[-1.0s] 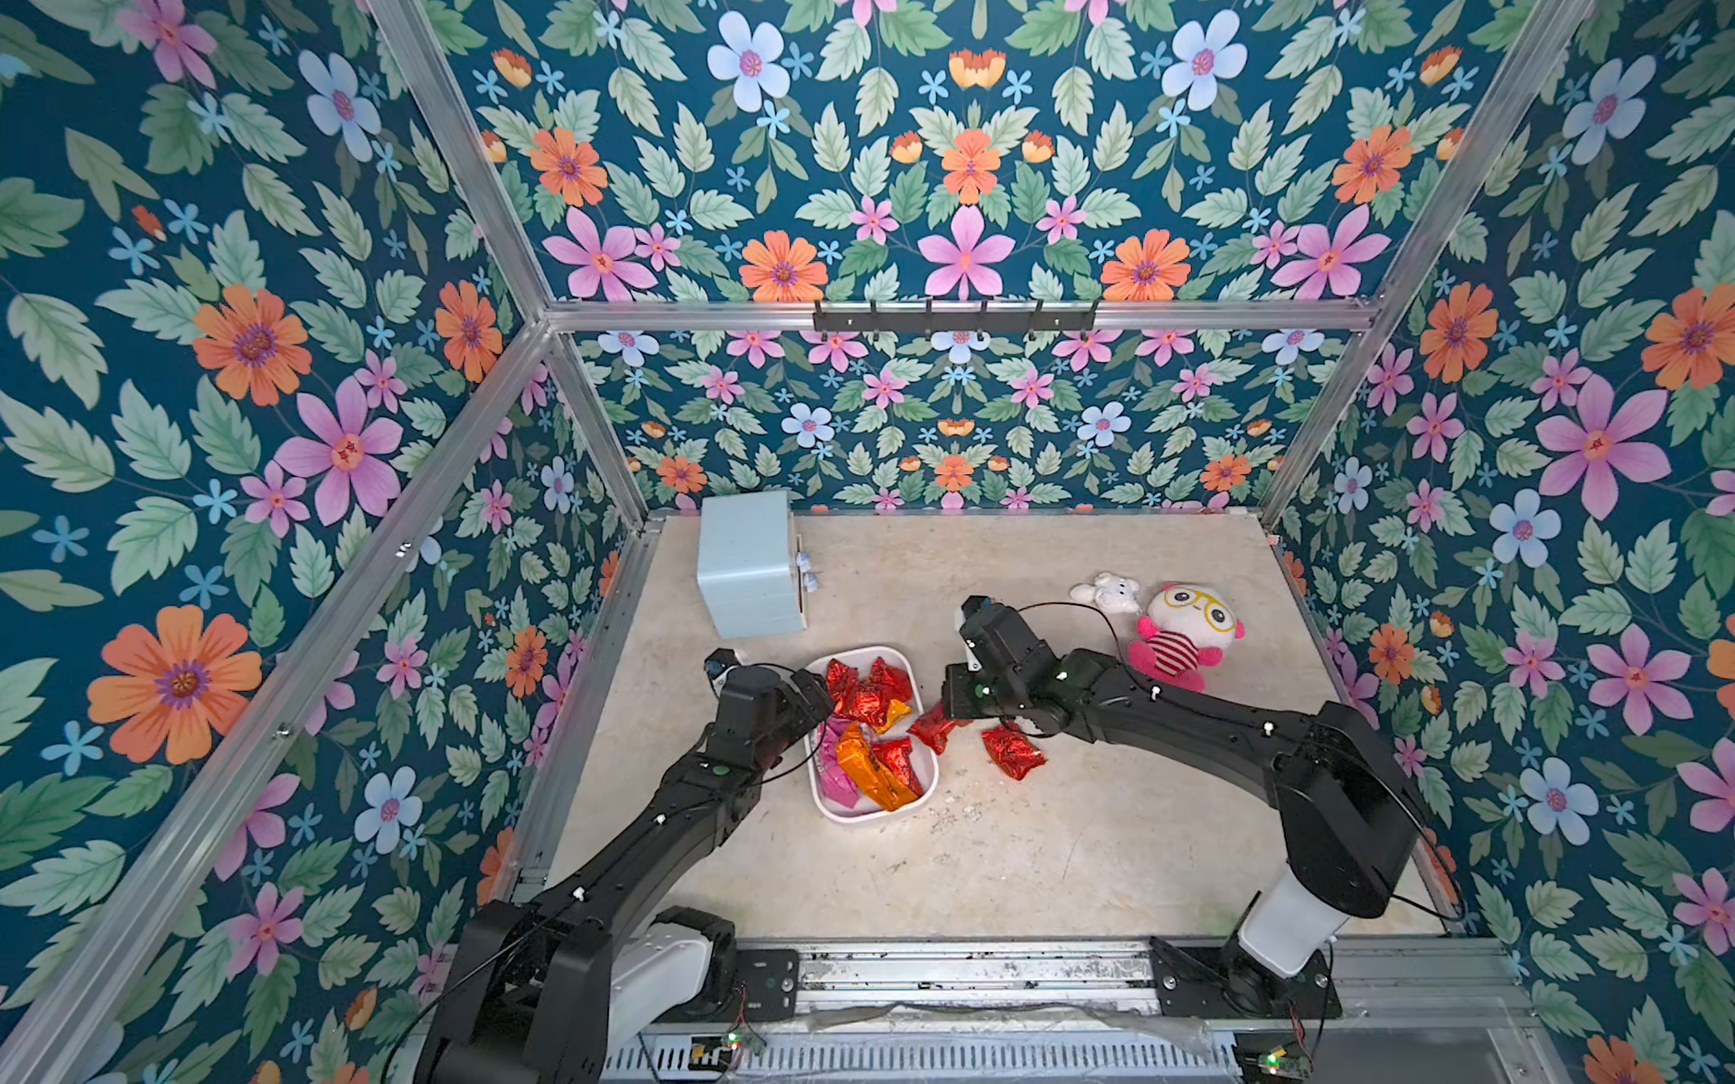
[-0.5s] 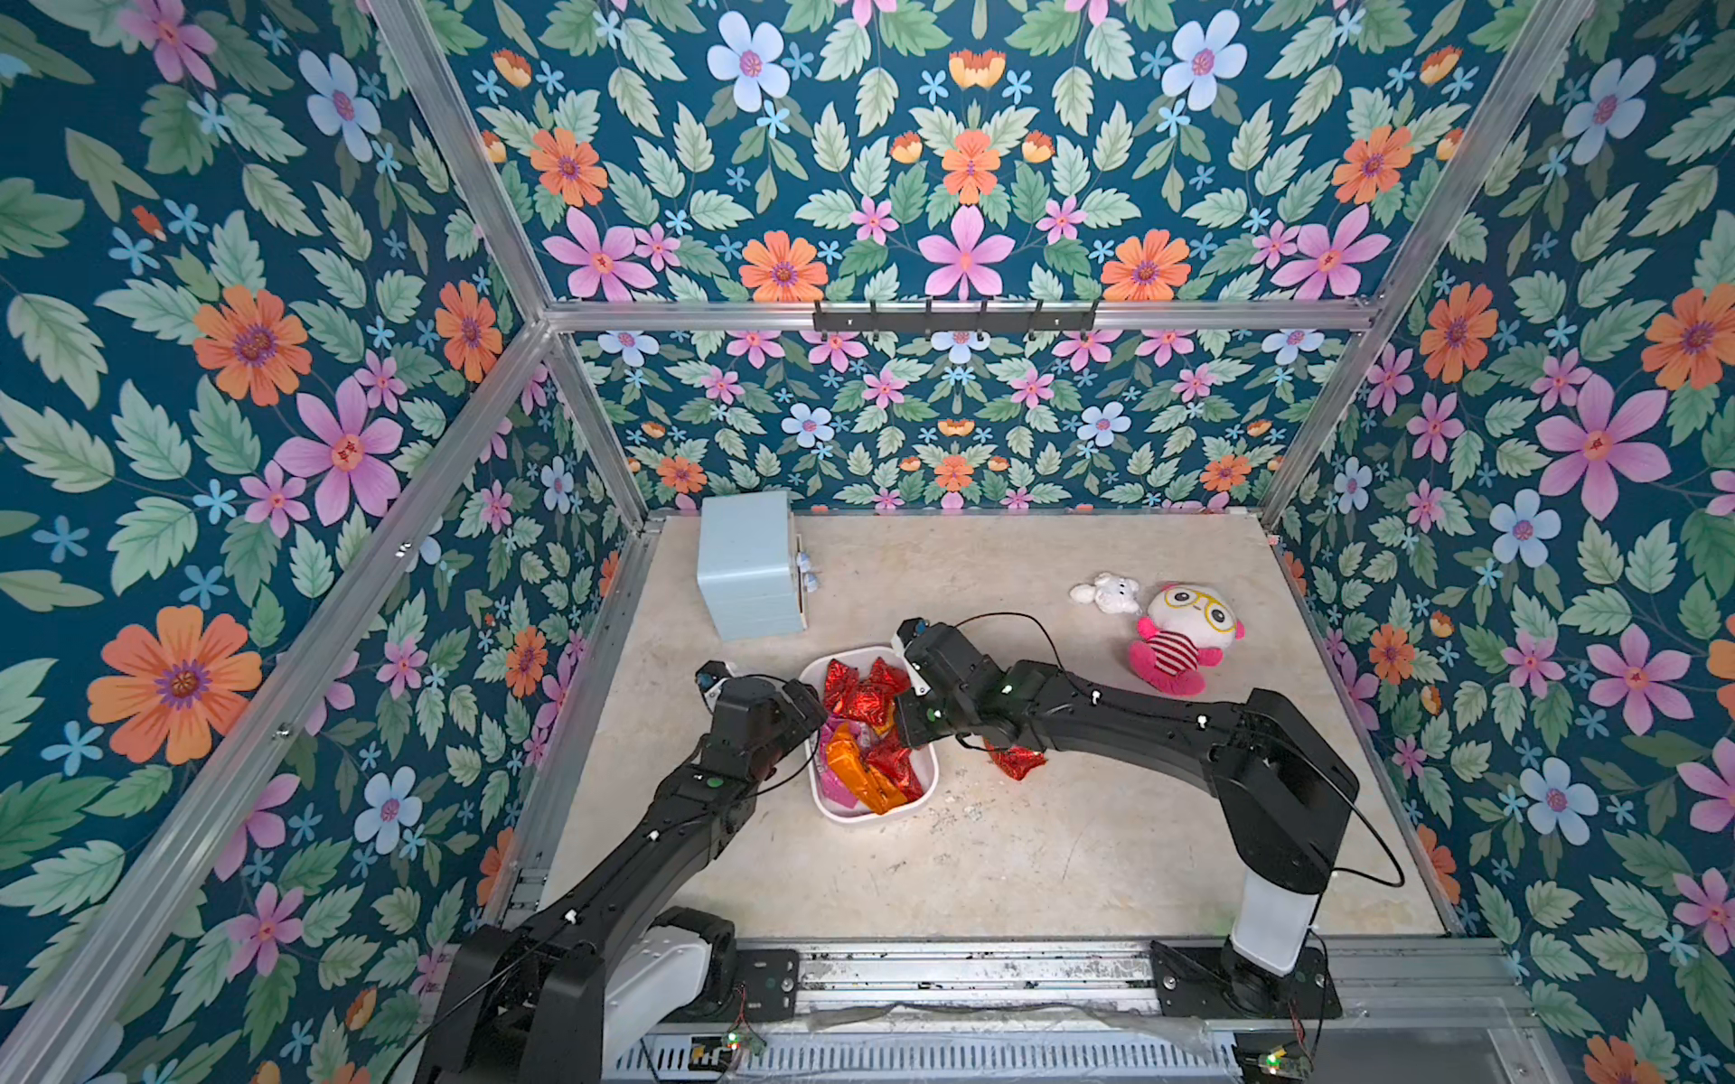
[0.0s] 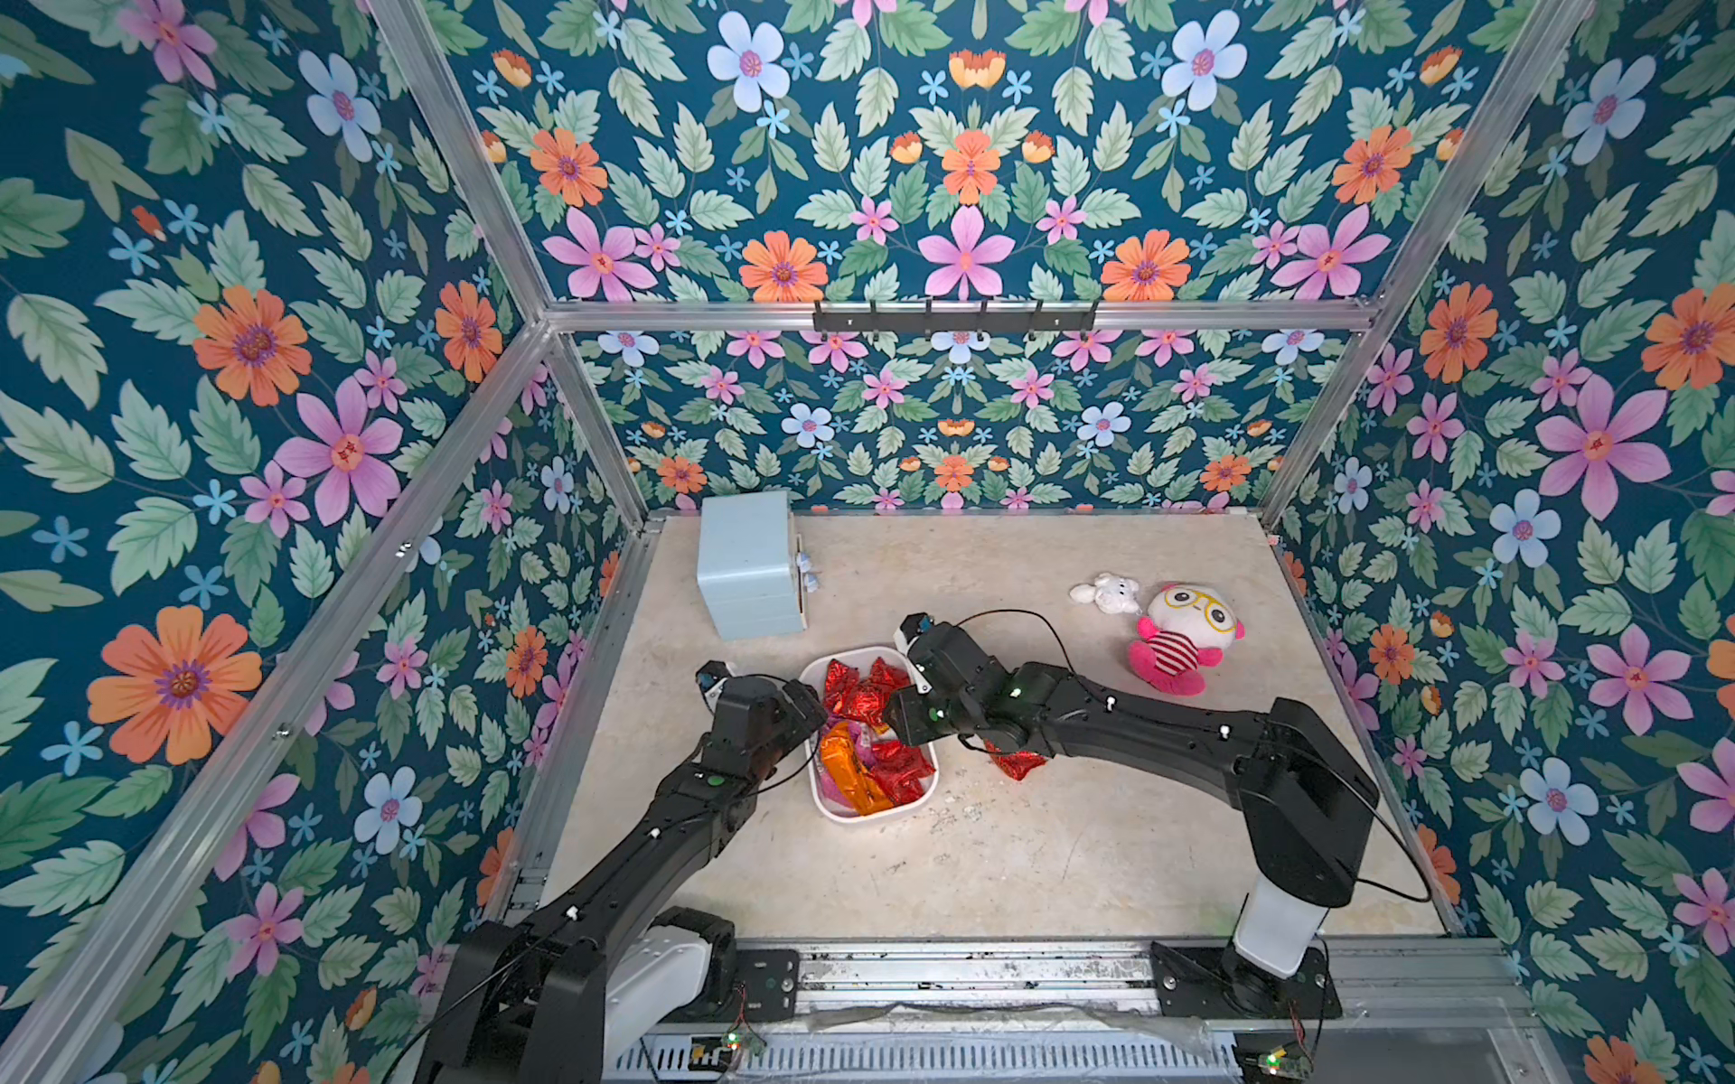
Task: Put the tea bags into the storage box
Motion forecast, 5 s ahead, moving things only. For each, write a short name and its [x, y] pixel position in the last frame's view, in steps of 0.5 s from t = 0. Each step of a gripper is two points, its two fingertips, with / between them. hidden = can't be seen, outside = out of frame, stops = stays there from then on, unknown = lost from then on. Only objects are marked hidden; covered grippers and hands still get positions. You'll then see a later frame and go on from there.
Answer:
red tea bag: [1011, 751] [1011, 751] [1011, 751] [1007, 747] [986, 727] [923, 728] [874, 731] stops
left gripper: [819, 713]/[808, 705] [819, 713]/[808, 705] [819, 713]/[808, 704] [818, 713]/[807, 701] [817, 715]/[801, 696] [805, 720]/[786, 697] [797, 724]/[774, 699] [779, 699]/[743, 680] [753, 681]/[699, 672] [745, 668]/[679, 666] [751, 660]/[681, 663]
right gripper: [905, 748]/[895, 721] [962, 764]/[958, 728] [993, 772]/[993, 737] [991, 758]/[991, 745] [974, 740]/[974, 729] [920, 740]/[918, 730] [880, 742]/[871, 721] [955, 698]/[949, 666] [1113, 692]/[1128, 648] [1182, 702]/[1208, 649] [1180, 702]/[1204, 651]

